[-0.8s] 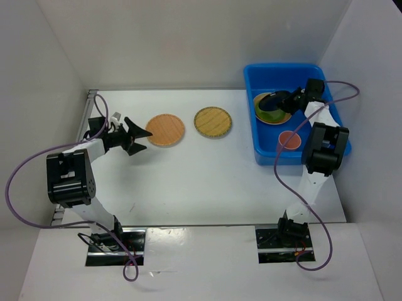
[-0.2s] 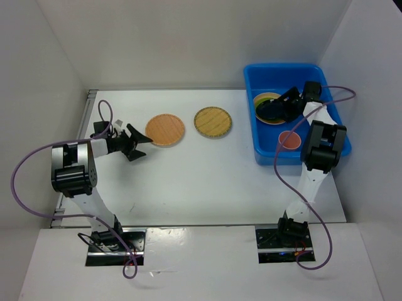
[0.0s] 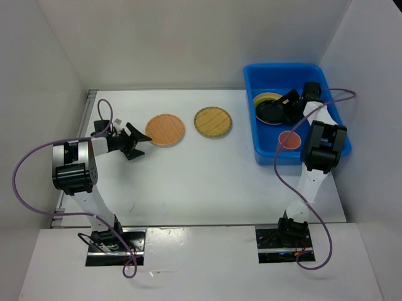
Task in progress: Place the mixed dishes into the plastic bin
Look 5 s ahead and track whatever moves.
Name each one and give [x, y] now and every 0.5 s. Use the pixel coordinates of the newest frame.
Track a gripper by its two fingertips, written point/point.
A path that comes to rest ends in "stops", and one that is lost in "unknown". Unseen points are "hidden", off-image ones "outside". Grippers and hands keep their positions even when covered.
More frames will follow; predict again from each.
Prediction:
orange woven plate: [165, 130] [165, 130] [166, 129] [164, 124] [167, 120] [178, 126] [183, 131] [245, 101] [285, 92] [275, 103] [274, 108]
robot's left gripper: [144, 152]/[151, 139] [148, 142]/[155, 130] [154, 135]/[154, 135] [150, 129]/[150, 129] [151, 124]/[151, 124] [160, 128]/[160, 128] [167, 135]/[168, 133] [167, 137]/[172, 129] [166, 139]/[171, 131] [176, 139]/[183, 129] [186, 142]/[192, 131]
robot's right gripper: [272, 106]/[280, 121] [276, 105]/[288, 119] [282, 94]/[297, 111] [236, 98]/[250, 108] [192, 124]/[204, 130] [186, 128]/[198, 133] [188, 129]/[188, 129] [238, 101]/[238, 101] [289, 95]/[289, 95] [277, 108]/[277, 108] [274, 104]/[279, 118]

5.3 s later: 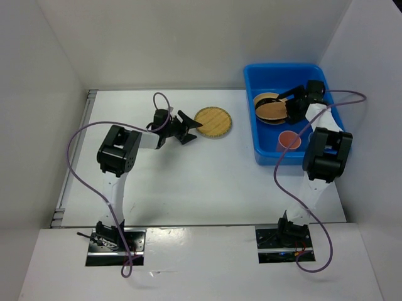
yellow bamboo plate: [213, 122] [213, 122] [203, 117] [193, 119] [195, 129] [197, 132] [202, 123] [229, 98] [282, 86] [279, 96] [272, 106]
robot's left gripper: [196, 136]/[201, 125] [207, 133]/[207, 133] [195, 132]/[195, 132] [184, 128]/[184, 128] [182, 141]/[182, 141] [183, 142]/[183, 142] [183, 143]/[184, 140] [179, 139]/[183, 133] [178, 143]/[182, 137] [175, 144]/[179, 137] [171, 146]/[177, 139]
robot's right gripper: [277, 100]/[283, 117] [290, 77]/[298, 97] [262, 82]/[273, 96] [215, 113]/[227, 120] [208, 121]/[218, 124] [203, 132]/[206, 133] [204, 134]/[205, 134] [243, 90]/[243, 91] [287, 90]/[287, 90] [280, 106]/[280, 106] [274, 104]/[278, 115]

